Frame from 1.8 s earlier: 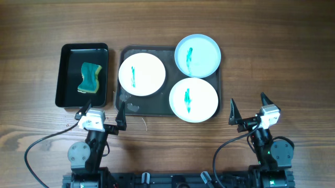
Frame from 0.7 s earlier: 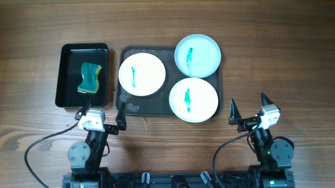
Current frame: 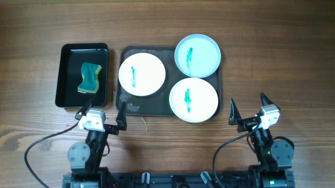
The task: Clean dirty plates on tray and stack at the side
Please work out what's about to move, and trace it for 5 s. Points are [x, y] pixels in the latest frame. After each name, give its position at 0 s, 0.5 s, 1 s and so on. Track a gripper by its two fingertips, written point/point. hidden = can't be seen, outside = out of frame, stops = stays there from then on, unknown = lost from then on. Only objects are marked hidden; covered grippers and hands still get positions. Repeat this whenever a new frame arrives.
green and yellow sponge: [90, 78] [90, 78] [90, 78] [90, 78] [90, 78] [90, 78] [90, 78] [90, 78] [90, 78] [89, 79] [101, 70]
robot's left gripper: [95, 97]/[122, 102] [91, 89]/[120, 94] [89, 73]/[118, 75] [92, 64]/[119, 64] [85, 63]/[114, 61] [76, 65]/[104, 59] [69, 67]/[96, 59] [78, 73]/[96, 69] [80, 77]/[94, 75] [91, 76]/[92, 76] [90, 73]/[90, 73]
robot's right gripper: [232, 99]/[260, 93] [232, 96]/[260, 87] [230, 87]/[257, 80] [207, 66]/[224, 66] [170, 56]/[182, 57] [161, 71]/[166, 71] [164, 73]/[165, 73] stops

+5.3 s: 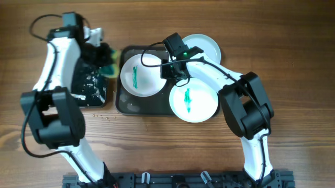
green and yellow sponge: [110, 64] [134, 70] [147, 82] [142, 76] [140, 73] [147, 78] [145, 78] [140, 82] [148, 82] [141, 89] [145, 87]
white plate: [143, 75] [144, 76] [145, 76] [145, 76] [145, 76] [145, 78] [143, 82] [141, 85] [141, 86] [142, 89] [141, 84]
robot's left gripper: [114, 61]/[114, 61] [132, 69]/[132, 69] [148, 80]/[148, 80] [136, 69]/[136, 69] [143, 70]/[143, 70] [153, 83]/[153, 83] [136, 68]/[136, 68] [142, 83]/[142, 83] [135, 76]/[135, 76] [134, 89]/[134, 89] [146, 83]/[146, 83]
robot's right gripper: [166, 75]/[166, 75] [166, 76]/[166, 76] [167, 76]/[167, 76] [167, 76]/[167, 76] [166, 77]/[166, 77] [166, 79]/[166, 79] [165, 80]/[165, 80] [163, 83]/[163, 83] stops

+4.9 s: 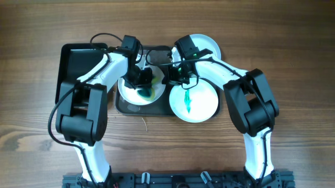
green and yellow sponge: [148, 87] [136, 86] [139, 83] [138, 83] [131, 75] [98, 57] [97, 58] [97, 58] [95, 60] [120, 68] [126, 72]
white plate: [141, 84] [141, 84] [142, 83] [141, 83] [143, 82] [154, 72] [157, 62] [160, 39] [165, 39] [166, 69] [238, 57]
robot's left gripper: [150, 86]/[150, 86] [128, 80]/[128, 80] [150, 84]/[150, 84] [130, 80]/[130, 80] [138, 80]/[138, 80] [100, 55]/[101, 55] [97, 57]/[97, 57] [97, 57]/[97, 57] [95, 59]/[96, 59] [119, 66]/[119, 66] [125, 68]/[125, 68]
robot's right gripper: [163, 82]/[163, 82] [163, 82]/[163, 82] [164, 82]/[164, 82] [163, 82]/[163, 82] [165, 82]/[165, 82] [177, 73]/[177, 73] [182, 57]/[182, 57] [179, 39]/[179, 39] [181, 41]/[182, 41] [187, 60]/[187, 60] [266, 65]/[266, 65]

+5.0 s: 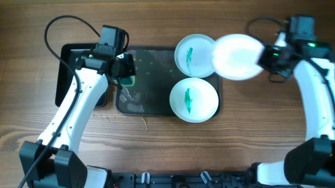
green and yellow sponge: [126, 72] [126, 72] [126, 72] [126, 72] [126, 72] [126, 72] [131, 72] [141, 79] [155, 88] [150, 88] [148, 88]
white plate: [238, 57] [247, 81] stops
pale mint plate: [194, 100] [194, 100] [194, 100] [194, 100] [181, 95] [165, 89] [156, 86] [153, 86] stops
robot's left gripper: [125, 68]/[125, 68] [125, 69]/[126, 69] [125, 68]/[126, 68] [125, 68]/[126, 68] [125, 68]/[126, 68] [125, 68]/[126, 68] [126, 68]/[126, 68] [140, 82]/[140, 82] [156, 87]/[157, 87] [147, 83]/[147, 83] [150, 89]/[150, 89]
robot's right gripper: [266, 65]/[266, 65] [269, 89]/[269, 89] [257, 83]/[263, 87] [222, 99]/[229, 101] [212, 101]/[218, 102] [197, 99]/[198, 99] [176, 90]/[176, 90] [174, 91]/[174, 91] stops

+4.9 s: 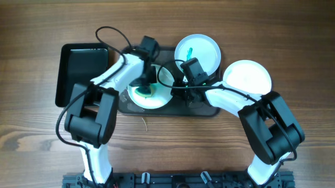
green and yellow sponge: [146, 87] [156, 95] [145, 95] [147, 89] [148, 84] [138, 90] [149, 100] [153, 94] [141, 97] [144, 89] [154, 81]
robot's left gripper: [146, 84]/[146, 84] [160, 94]/[160, 94] [141, 90]/[141, 90] [147, 89]/[147, 89] [150, 75]/[150, 75] [135, 87]/[135, 87] [153, 103]/[153, 103] [155, 90]/[155, 90] [134, 96]/[134, 96] [151, 85]/[151, 85] [145, 75]/[145, 75]

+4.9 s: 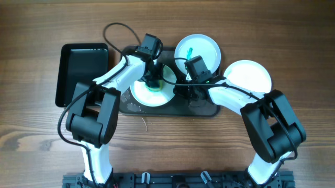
green and yellow sponge: [154, 80] [151, 85] [129, 74] [104, 60] [104, 62] [104, 62] [104, 63] [104, 63] [104, 63] [106, 64] [116, 67]
pale mint plate: [153, 85] [151, 87] [155, 87] [162, 86] [170, 77] [175, 58] [180, 54] [177, 55] [171, 84] [241, 78] [249, 79]
robot's left gripper: [152, 76]/[152, 76] [143, 80]/[143, 80] [145, 76]/[145, 76] [102, 58]/[102, 58] [102, 60]/[102, 60] [102, 60]/[102, 60] [102, 61]/[102, 61] [102, 61]/[102, 61] [102, 61]/[102, 61] [103, 62]/[103, 62] [120, 63]/[120, 63]
robot's right gripper: [174, 90]/[174, 90] [173, 91]/[173, 91] [172, 92]/[172, 92] [187, 84]/[187, 84] [190, 72]/[190, 72] [191, 55]/[191, 55] [197, 61]/[197, 61] [194, 64]/[194, 64] [192, 78]/[192, 78] [268, 86]/[268, 86] [265, 97]/[265, 97]

